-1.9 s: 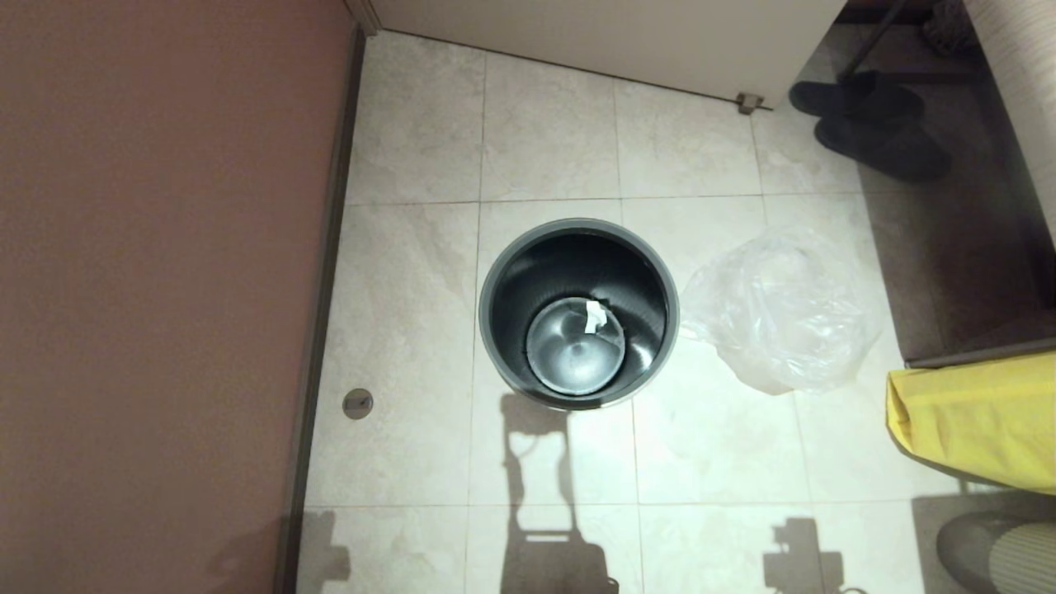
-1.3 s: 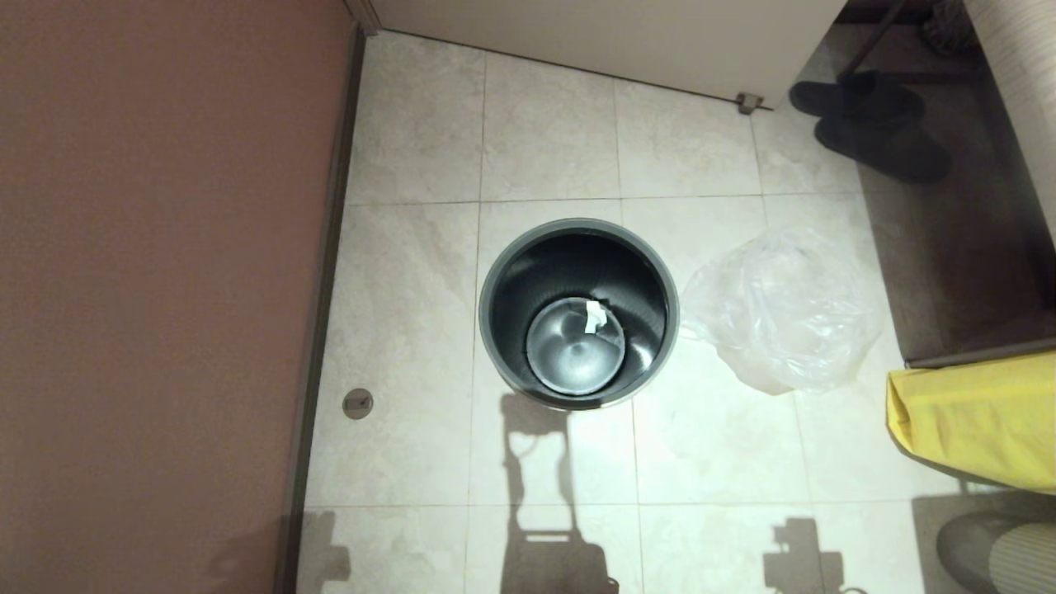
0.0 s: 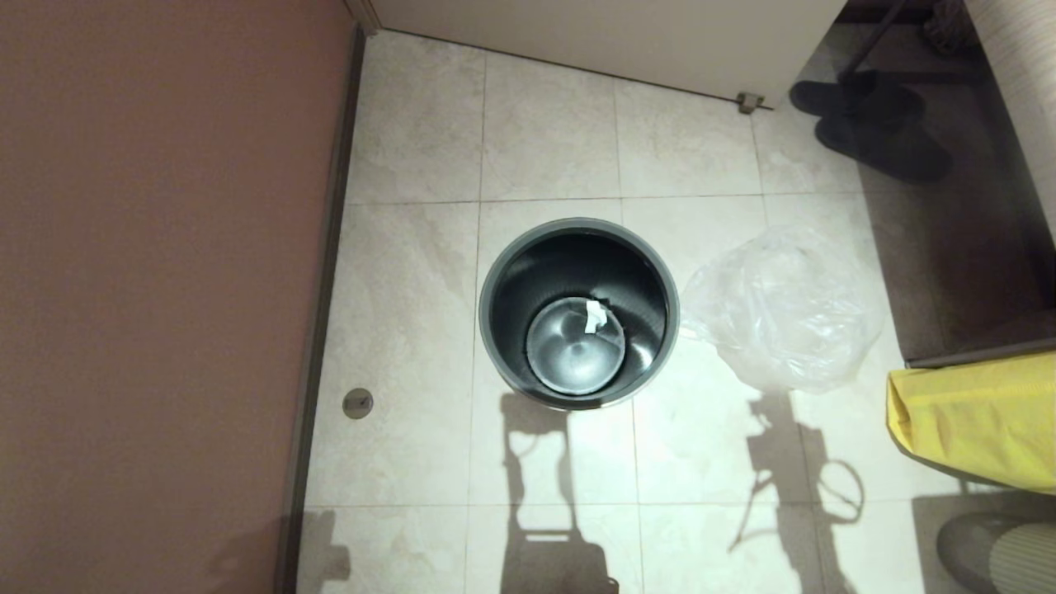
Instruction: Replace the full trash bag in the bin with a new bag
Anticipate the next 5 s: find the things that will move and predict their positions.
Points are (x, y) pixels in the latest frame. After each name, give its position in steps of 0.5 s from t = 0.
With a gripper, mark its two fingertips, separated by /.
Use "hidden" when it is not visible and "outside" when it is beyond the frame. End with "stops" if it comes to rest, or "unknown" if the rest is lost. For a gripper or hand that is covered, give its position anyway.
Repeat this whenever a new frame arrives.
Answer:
robot's right gripper: outside (946, 351)/(948, 351) (836, 328)/(838, 328) (864, 305)/(865, 306) (876, 311)/(915, 320) (843, 326)/(897, 349) (823, 339)/(878, 367) (844, 354)/(849, 357) (853, 325)/(854, 326) (880, 273)/(881, 274) (915, 270)/(917, 271)

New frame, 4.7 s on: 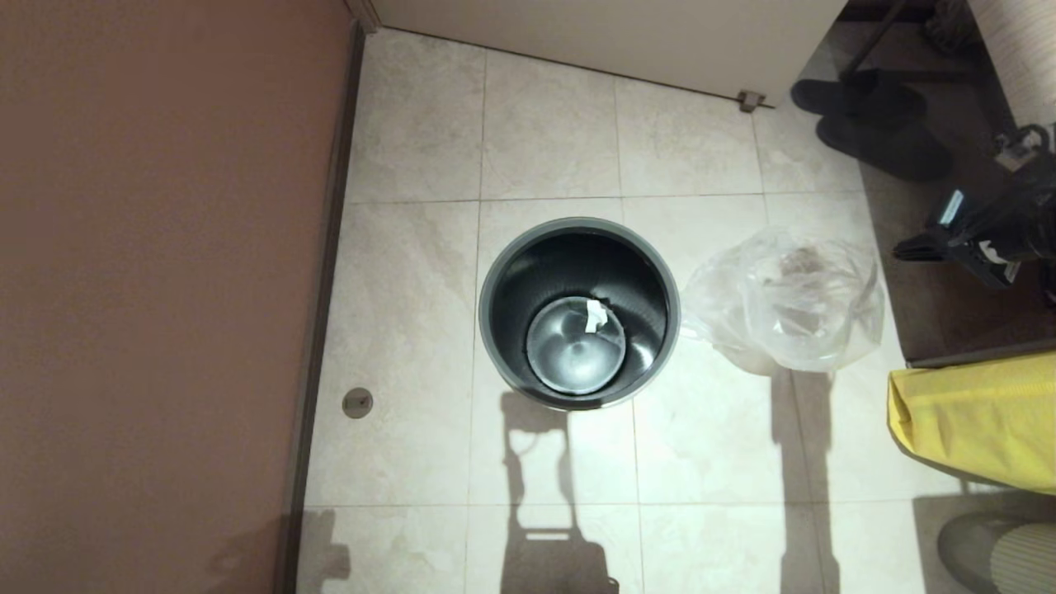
clear plastic trash bag: (789, 299) (789, 305) (786, 308) (786, 310) (787, 311) (785, 312) (781, 311) (777, 307) (777, 305) (793, 303) (826, 298)
robot's right gripper: (898, 253)/(899, 254) (905, 293)/(906, 294) (867, 323)/(868, 323) (856, 325)/(877, 334) (855, 335)/(901, 355) (854, 346)/(909, 370) (818, 342)/(857, 380) (809, 323)/(828, 350) (822, 325)/(822, 326) (840, 321)/(841, 322) (880, 304)/(881, 305)

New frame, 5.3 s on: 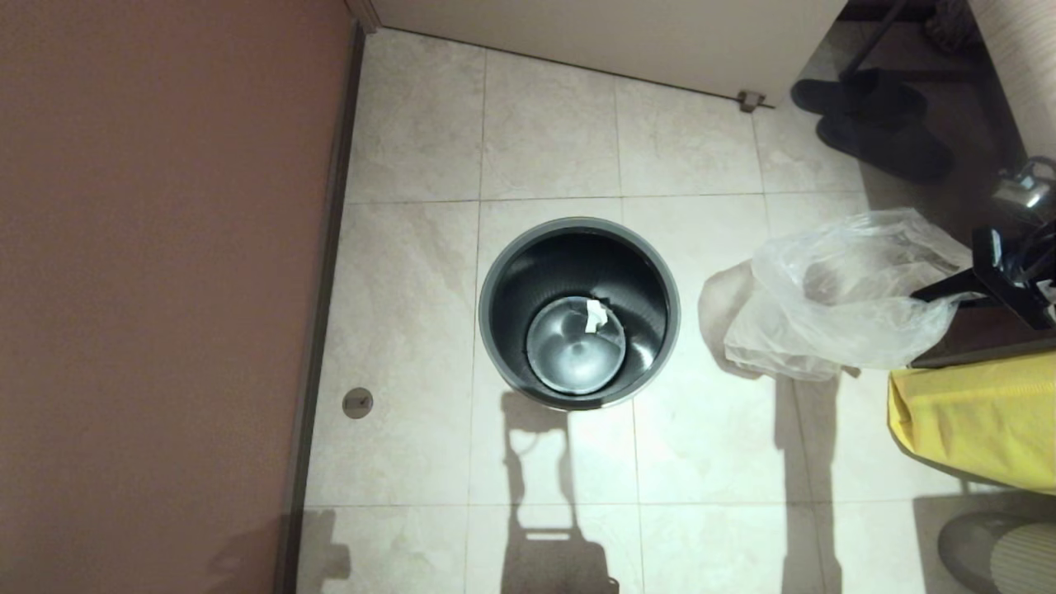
clear plastic trash bag: (843, 295) (890, 282) (907, 260) (888, 216) (848, 173) (804, 146) (794, 153) (792, 181) (771, 194) (733, 181) (708, 170)
robot's left gripper: outside outside outside outside (120, 416)/(121, 417) (418, 234)/(419, 234) (518, 191)/(519, 190) (521, 201)/(522, 200) (500, 203)/(501, 201) (478, 197)/(479, 196) (416, 206)/(417, 204)
robot's right gripper: (912, 302)/(913, 303) (976, 281)/(977, 282) (1023, 249)/(1024, 250) (1005, 187)/(1005, 188) (967, 124)/(967, 125) (881, 92)/(882, 93) (886, 88)/(886, 89) (890, 87)/(890, 88) (835, 63)/(835, 65) outside outside

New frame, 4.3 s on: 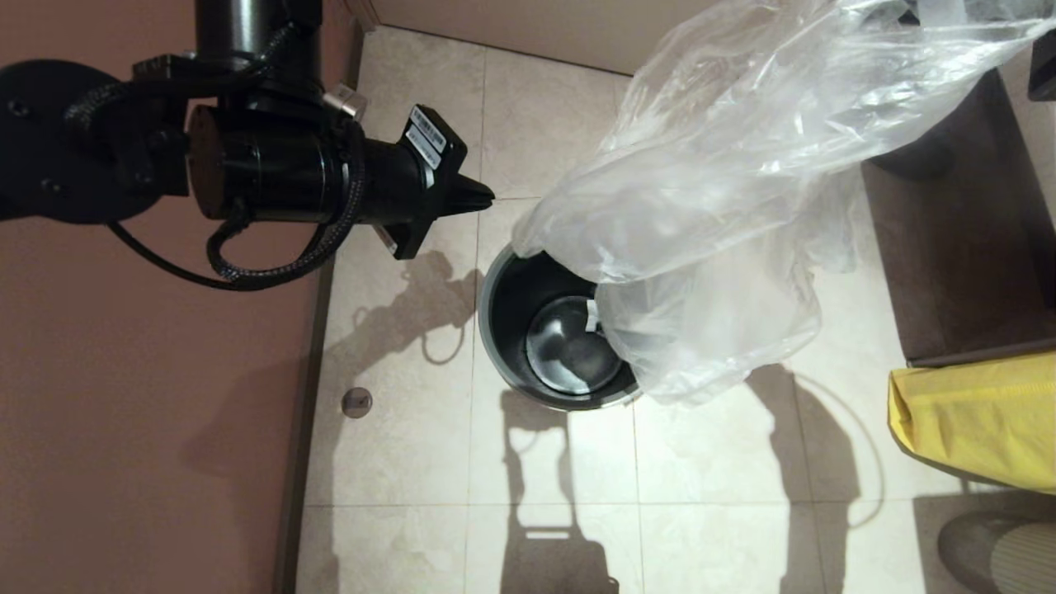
clear plastic trash bag: (741, 185) (716, 173) (673, 191) (615, 233) (577, 252) (574, 275) (570, 287) (584, 297) stops
robot's left gripper: (490, 197)/(490, 196) (434, 205)/(435, 203) (401, 203)/(402, 202) (386, 202)/(387, 201) (359, 175)/(360, 174) (376, 197)/(377, 195) (412, 228)/(413, 227) (448, 262)/(449, 261) (459, 286)/(472, 274) (460, 310)/(501, 282) (463, 323)/(509, 292)
robot's right gripper: outside outside outside (642, 92)/(642, 95) (595, 111)/(596, 113) (591, 192)/(591, 192) (599, 274)/(599, 274) (631, 300)/(631, 300) stops

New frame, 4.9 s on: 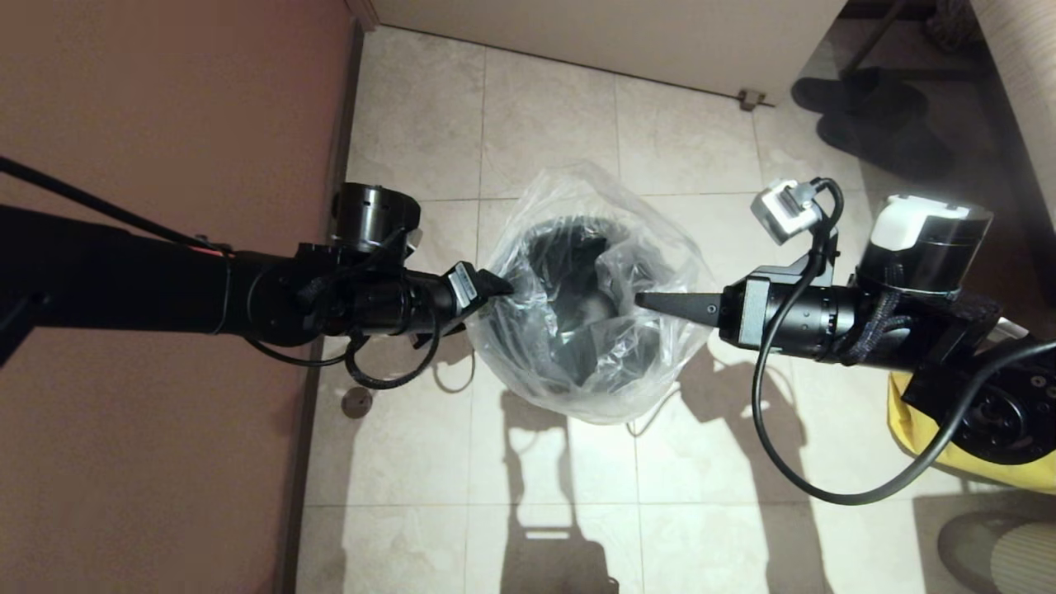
clear plastic trash bag: (589, 295) (593, 296) (597, 296) (602, 298) (624, 306) (636, 309) (640, 312) (630, 326) (619, 339) (612, 346) (614, 350)
robot's left gripper: (462, 324)/(511, 291) (481, 303)/(483, 301) (479, 295)/(480, 295) (474, 301)/(475, 300) (492, 317)/(493, 316) (491, 330)/(492, 330) (497, 332)/(498, 331) (499, 342)/(500, 342) (493, 343)/(494, 342) (476, 345)/(477, 345) (468, 347)/(469, 347)
robot's right gripper: (634, 296)/(634, 297) (634, 297)/(634, 297) (635, 297)/(636, 297) (667, 302)/(667, 302) (700, 317)/(700, 317) (720, 335)/(721, 336) (732, 349)/(732, 350) (727, 374)/(727, 374) (707, 400)/(707, 400) (709, 394)/(710, 394) (724, 396)/(725, 396)

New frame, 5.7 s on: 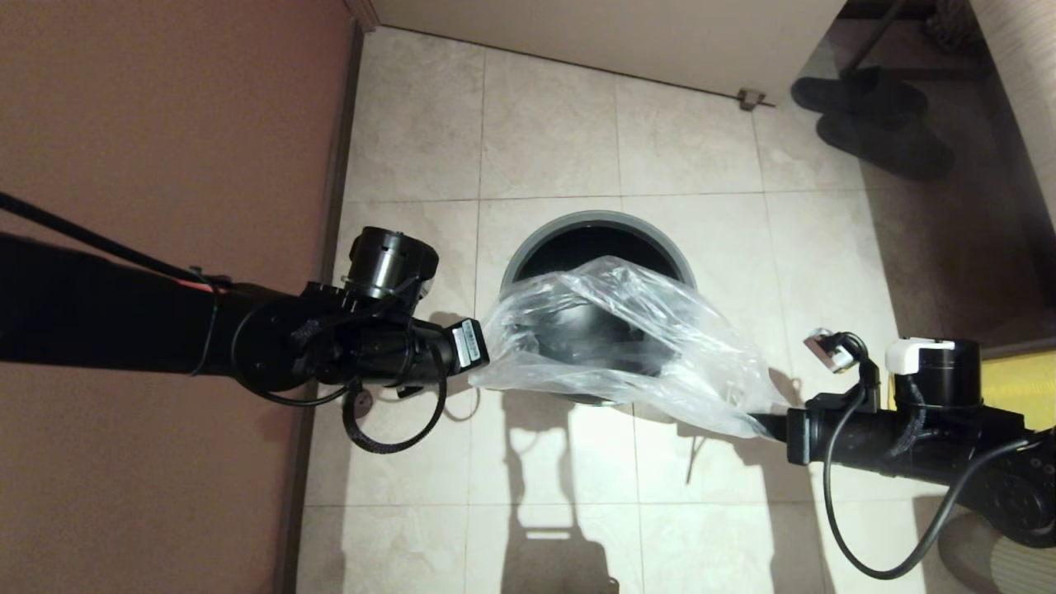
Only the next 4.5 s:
clear plastic trash bag: (620, 346) (620, 368) (614, 376) (613, 363) (617, 348) (619, 347) (623, 348) (629, 347) (634, 355) (629, 346)
robot's left gripper: (476, 363)/(478, 362) (468, 384)/(469, 383) (461, 368)/(462, 368) (463, 340)/(464, 339) (463, 334)/(464, 333) (449, 335)/(479, 322) (434, 348)/(489, 322) (409, 366)/(476, 333) (415, 374)/(486, 341) (433, 382)/(505, 351)
robot's right gripper: (727, 419)/(728, 419) (731, 443)/(732, 443) (718, 424)/(719, 424) (720, 402)/(721, 402) (724, 386)/(725, 386) (726, 385)/(727, 385) (732, 390)/(733, 390) (723, 387)/(744, 389) (731, 405)/(761, 407) (747, 369)/(761, 384)

